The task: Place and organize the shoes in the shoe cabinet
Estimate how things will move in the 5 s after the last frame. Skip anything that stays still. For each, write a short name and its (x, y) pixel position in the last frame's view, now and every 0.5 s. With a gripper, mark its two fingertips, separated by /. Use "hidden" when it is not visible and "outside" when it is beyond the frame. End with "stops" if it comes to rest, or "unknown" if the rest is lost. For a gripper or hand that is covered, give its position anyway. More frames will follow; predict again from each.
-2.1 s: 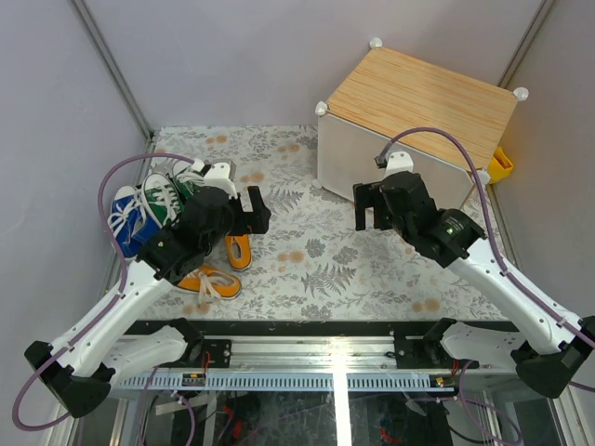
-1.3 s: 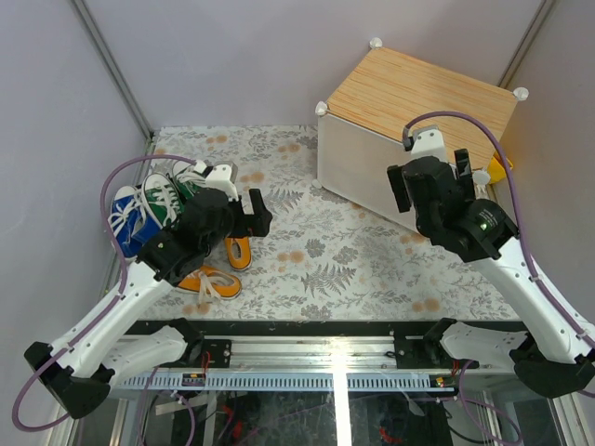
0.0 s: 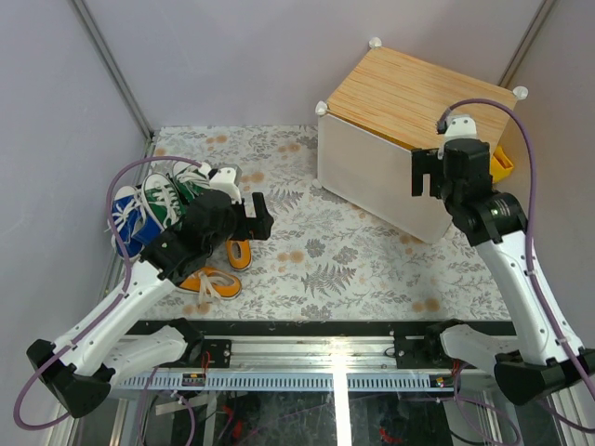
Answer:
white cabinet door: (384, 178) (370, 185) (348, 197) (321, 203) (284, 203) (270, 200) (269, 198) (268, 197) stops
robot's left gripper: (240, 216)/(273, 219) (239, 217)/(272, 219) (236, 213)/(270, 214) (223, 201)/(259, 201) (195, 196)/(234, 193) (197, 199)/(235, 195) (157, 205)/(186, 185) (176, 220)/(197, 199) (179, 221)/(195, 199) (183, 220)/(197, 198) (189, 217)/(201, 197)
robot's right gripper: (419, 175)/(460, 173) (396, 197)/(432, 193) (360, 238)/(383, 229) (308, 265)/(326, 247) (236, 283)/(254, 260) (254, 284)/(274, 261) (296, 280)/(319, 256) (307, 285)/(330, 261) (317, 285)/(341, 262) stops

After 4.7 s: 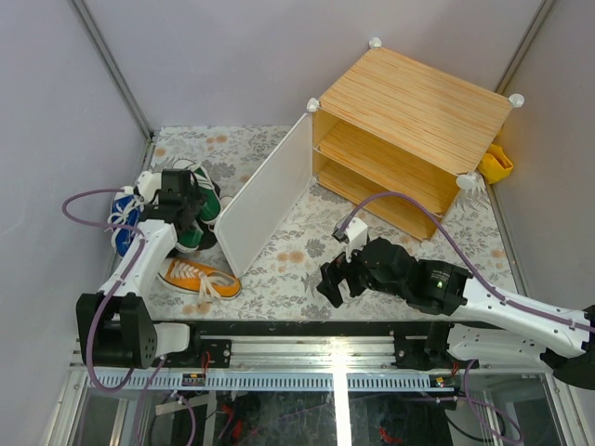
green sneaker: (171, 210) (173, 209) (174, 208) (160, 190) (136, 159) (207, 133) (295, 173) (314, 237) (334, 260) (341, 262) (342, 261)
green sneaker: (197, 192) (197, 192) (198, 192) (182, 169) (155, 130) (238, 114) (330, 175) (343, 247) (359, 273) (365, 276) (366, 277)
robot's left gripper: (186, 217)/(198, 198) (189, 218)/(203, 194) (194, 222)/(204, 204) (193, 211)/(193, 211) (154, 158)/(154, 158) (220, 131)/(221, 131) (311, 189)/(312, 189) (318, 271)/(319, 271) (341, 271)/(343, 272) (336, 268)/(357, 276) (329, 276)/(347, 283)
robot's right gripper: (317, 286)/(342, 264) (316, 287)/(341, 264) (318, 288)/(343, 266) (329, 284)/(355, 263) (362, 254)/(393, 236) (392, 233)/(429, 222) (415, 227)/(454, 219) (420, 227)/(459, 219) (409, 230)/(449, 221) (408, 235)/(447, 225) (407, 237)/(446, 227)

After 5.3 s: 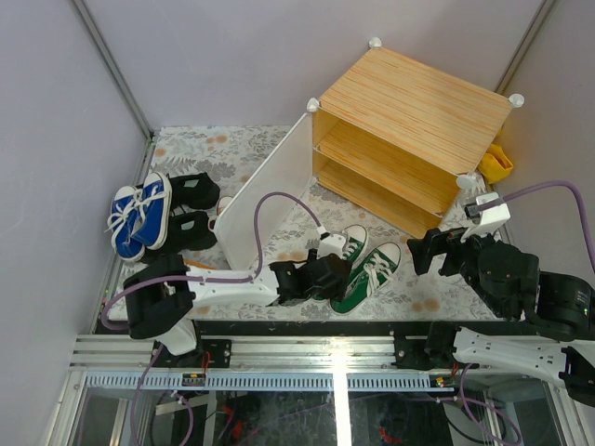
green sneaker: (343, 261) (343, 261) (342, 260) (341, 259) (342, 259) (328, 257) (333, 217) (340, 180) (344, 163) (348, 150) (348, 147)
green sneaker: (366, 278) (367, 278) (367, 279) (367, 279) (366, 279) (349, 278) (360, 236) (370, 192) (370, 171) (371, 156) (373, 154)
robot's left gripper: (327, 281)/(345, 287) (329, 283)/(348, 290) (328, 282)/(354, 295) (333, 282)/(351, 291) (344, 286)/(344, 286) (327, 283)/(327, 283) (340, 230)/(340, 230) (346, 197)/(346, 197) (350, 175)/(350, 175) (344, 151)/(344, 151) (347, 145)/(355, 147)
robot's right gripper: (405, 238)/(444, 228) (407, 238)/(445, 229) (407, 238)/(445, 229) (408, 240)/(446, 231) (408, 241)/(446, 233) (420, 233)/(458, 226) (419, 223)/(459, 213) (416, 222)/(456, 211) (418, 221)/(458, 210) (420, 220)/(461, 209) (423, 219)/(464, 209)

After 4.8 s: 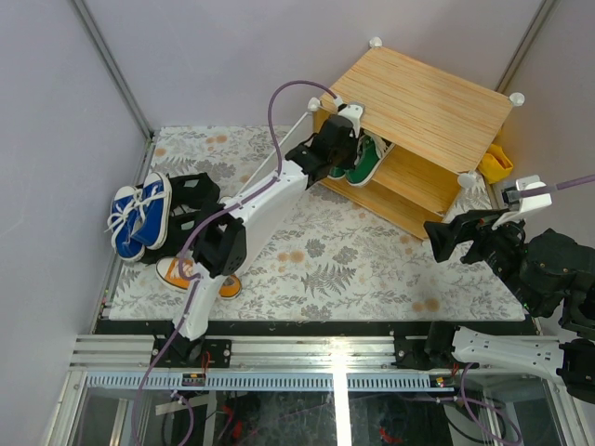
white cabinet door: (265, 195) (263, 198) (257, 204) stops
wooden shoe cabinet: (410, 139) (407, 143) (400, 151) stops
green sneaker: (350, 146) (345, 149) (335, 155) stops
green sneaker: (374, 152) (373, 159) (364, 167) stops
robot's left gripper: (349, 151)/(350, 151) (336, 146)/(357, 152) (320, 155)/(349, 166) (317, 156)/(347, 166) (320, 155)/(349, 165) (314, 156)/(343, 168) (295, 148)/(325, 160) (299, 165)/(322, 172) (315, 157)/(341, 168) (310, 171)/(329, 177) (313, 178)/(328, 182)
robot's right gripper: (422, 219)/(463, 209) (423, 220)/(464, 210) (420, 222)/(460, 211) (420, 224)/(460, 214) (419, 225)/(460, 215) (418, 227)/(459, 216) (414, 227)/(454, 217) (409, 227)/(450, 216) (407, 228)/(447, 217) (411, 229)/(451, 218) (412, 231)/(452, 220)

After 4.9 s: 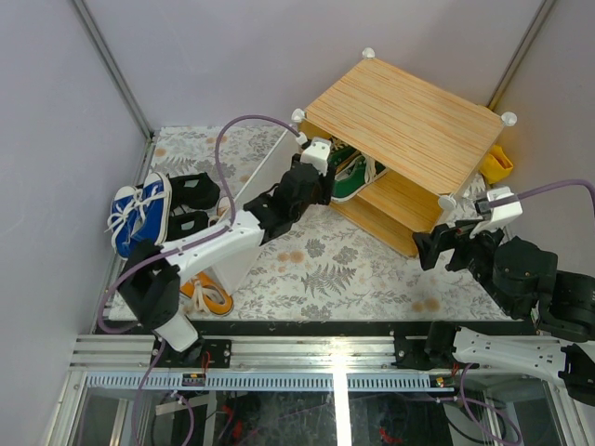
green sneaker: (333, 157) (335, 156) (336, 153) (336, 154) (335, 154) (335, 154) (335, 154) (338, 148) (340, 144) stops
robot's left gripper: (312, 176)/(329, 181) (310, 168)/(326, 171) (317, 165)/(317, 165) (325, 154)/(326, 154) (300, 154)/(322, 158) (305, 168)/(322, 173) (313, 166)/(313, 166) (318, 156)/(318, 156) (322, 152)/(322, 152) (309, 142)/(332, 146) (298, 156)/(330, 162)

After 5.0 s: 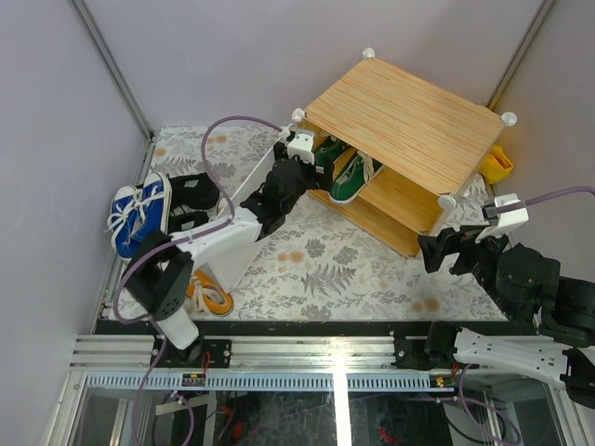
green sneaker: (359, 172) (359, 172) (359, 172) (363, 169) (368, 167) (370, 158) (372, 152) stops
robot's left gripper: (298, 156)/(329, 162) (299, 179)/(324, 185) (325, 187)/(348, 194) (334, 187)/(348, 191) (339, 178)/(347, 180) (341, 164)/(349, 165) (338, 160)/(343, 160) (325, 159)/(346, 159) (313, 162)/(332, 162) (304, 161)/(330, 163) (223, 146)/(263, 142)
robot's right gripper: (416, 233)/(455, 225) (414, 234)/(454, 226) (414, 235)/(453, 226) (416, 235)/(455, 226) (417, 236)/(456, 227) (416, 236)/(455, 227) (415, 237)/(454, 228) (414, 238)/(453, 229) (411, 238)/(450, 229) (399, 240)/(437, 229) (377, 241)/(414, 227)

